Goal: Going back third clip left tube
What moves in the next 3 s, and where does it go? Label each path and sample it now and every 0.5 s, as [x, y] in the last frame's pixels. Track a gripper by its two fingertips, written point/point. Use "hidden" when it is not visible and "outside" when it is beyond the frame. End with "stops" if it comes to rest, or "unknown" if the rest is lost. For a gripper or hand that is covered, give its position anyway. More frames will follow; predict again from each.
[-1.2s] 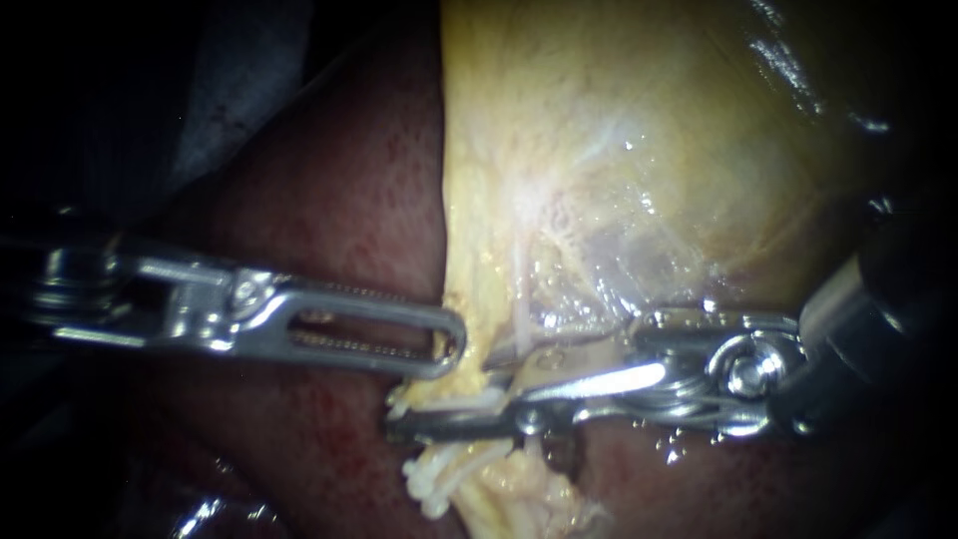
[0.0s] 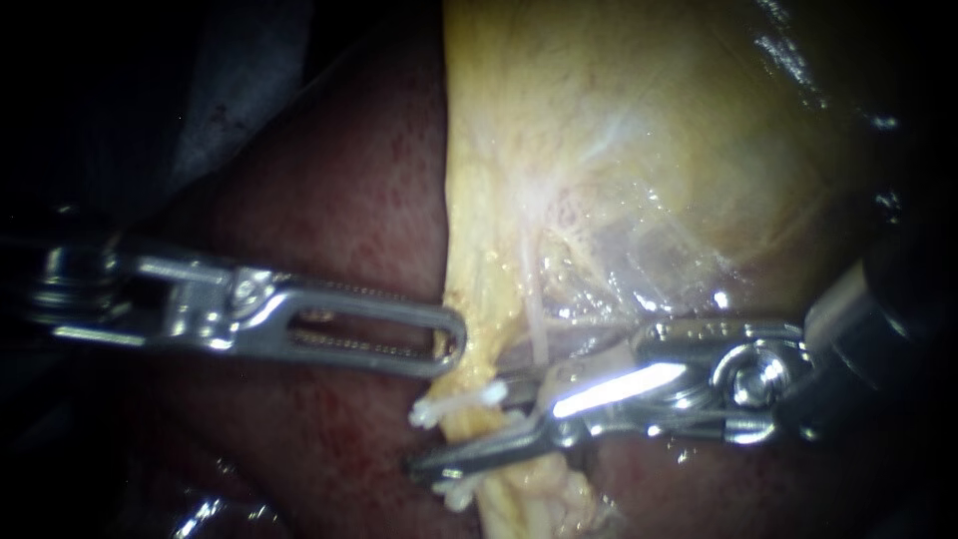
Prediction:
white surgical clip: [461, 401] [461, 399] [461, 397] [481, 391] [500, 385] [519, 379] [524, 377]
yellowish duct tube: [479, 404] [480, 404] [482, 404] [498, 399] [514, 393] [530, 388] [534, 386]
left gripper: [465, 340]/[461, 329] [464, 338]/[460, 328] [463, 337]/[458, 326] [485, 331]/[480, 320] [507, 325]/[502, 314] [530, 319]/[524, 308] [536, 317]/[530, 307]
right gripper: [407, 469]/[419, 407] [486, 439]/[495, 370] [566, 410]/[572, 332] [623, 388]/[622, 308] [681, 365]/[673, 283] [738, 343]/[723, 259] [738, 344]/[723, 262]

